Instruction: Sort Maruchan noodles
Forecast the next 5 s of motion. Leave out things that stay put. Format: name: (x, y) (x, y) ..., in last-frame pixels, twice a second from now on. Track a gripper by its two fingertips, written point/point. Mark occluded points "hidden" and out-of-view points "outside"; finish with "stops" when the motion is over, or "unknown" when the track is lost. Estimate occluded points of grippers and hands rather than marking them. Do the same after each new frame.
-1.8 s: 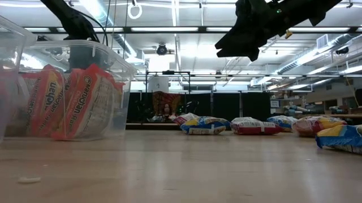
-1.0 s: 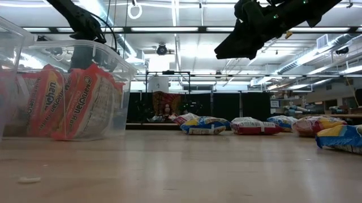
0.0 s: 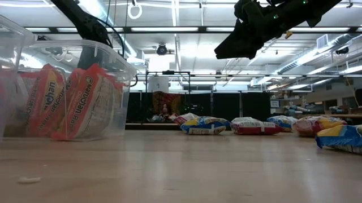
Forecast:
empty clear plastic bin: (10, 70) (7, 70) (6, 70) (6, 70) (6, 70) (6, 70) (6, 70) (31, 75) (49, 78) stops
robot's left gripper: (74, 108)/(74, 108) (76, 106)/(76, 106) (80, 100)/(81, 99) (81, 95)/(81, 95) (103, 29)/(104, 28) outside outside outside (63, 16)/(62, 15) (98, 31)/(98, 31) (90, 36)/(91, 36)
robot's right gripper: (215, 52)/(216, 57) (215, 53)/(216, 58) (215, 53)/(217, 58) (216, 55)/(218, 60) (216, 59)/(218, 63) (223, 69)/(224, 72) (229, 52)/(227, 57) (242, 25)/(240, 34) (244, 25)/(242, 34) (233, 9)/(232, 18) (233, 8)/(232, 17)

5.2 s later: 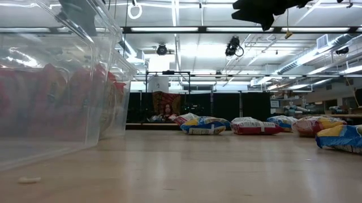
robot's left gripper: (96, 41)/(96, 40) (98, 45)/(98, 45) (99, 45)/(99, 45) (97, 47)/(98, 47) (92, 52)/(93, 52) (91, 62)/(91, 62) (96, 76)/(96, 76) (95, 77)/(95, 77) (95, 78)/(96, 78) (97, 78)/(97, 78) (100, 87)/(100, 87)
robot's right gripper: (233, 8)/(232, 17) (233, 8)/(232, 17) (233, 8)/(232, 17) (233, 8)/(232, 17) (233, 8)/(232, 17) (233, 8)/(232, 17) (233, 8)/(232, 17) (233, 8)/(232, 17) (233, 8)/(232, 17) (233, 8)/(232, 17) outside/(227, 4)

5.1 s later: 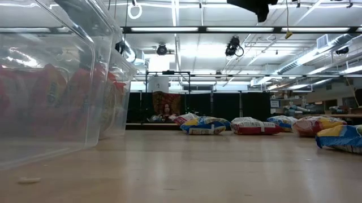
robot's left gripper: (94, 93)/(94, 93) (93, 106)/(93, 106) (86, 117)/(86, 118) (86, 115)/(90, 117) (90, 117)/(93, 118) (92, 118)/(93, 119) (92, 99)/(92, 99) (98, 76)/(98, 76) (91, 103)/(95, 104) (90, 113)/(96, 114) (84, 114)/(92, 116)
robot's right gripper: outside/(227, 2) outside/(226, 4) outside/(227, 8) (224, 5)/(226, 15) (220, 11)/(223, 21) (218, 9)/(221, 19) (217, 2)/(220, 12) (217, 6)/(221, 15) (217, 10)/(221, 19) (217, 13)/(221, 22) (217, 14)/(221, 23)

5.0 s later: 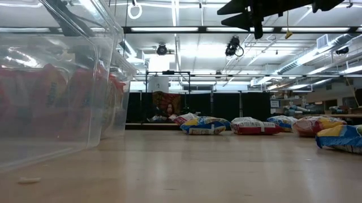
orange-red noodle packet: hidden hidden hidden (97, 61) (145, 10) hidden hidden hidden hidden hidden hidden
robot's left gripper: (84, 114)/(92, 116) (86, 118)/(91, 119) (91, 101)/(91, 101) (103, 52)/(103, 52) outside outside outside outside outside outside outside
robot's right gripper: (217, 14)/(221, 23) (217, 15)/(221, 24) (217, 15)/(221, 24) (216, 12)/(219, 19) outside outside outside outside outside outside outside

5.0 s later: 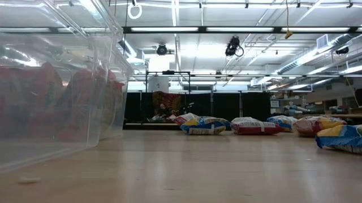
orange-red noodle packet: hidden hidden hidden hidden hidden hidden hidden (119, 25) (74, 82) hidden hidden
robot's left gripper: outside outside outside outside outside outside outside (107, 28)/(107, 25) (85, 70)/(85, 69) (78, 95)/(77, 94) (74, 96)/(72, 95)

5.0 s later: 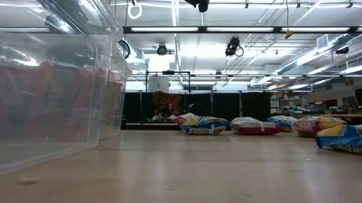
robot's left gripper: (74, 96)/(72, 95) (74, 94)/(73, 94) (83, 91)/(82, 91) (79, 91)/(78, 90) (72, 90)/(72, 90) (69, 92)/(69, 92) (69, 87)/(67, 83) (106, 42)/(105, 35) outside outside outside
robot's right gripper: outside outside outside outside outside outside outside/(171, 1) (180, 41)/(195, 52) (207, 91)/(220, 96) (211, 126)/(222, 129) (210, 130)/(217, 131)

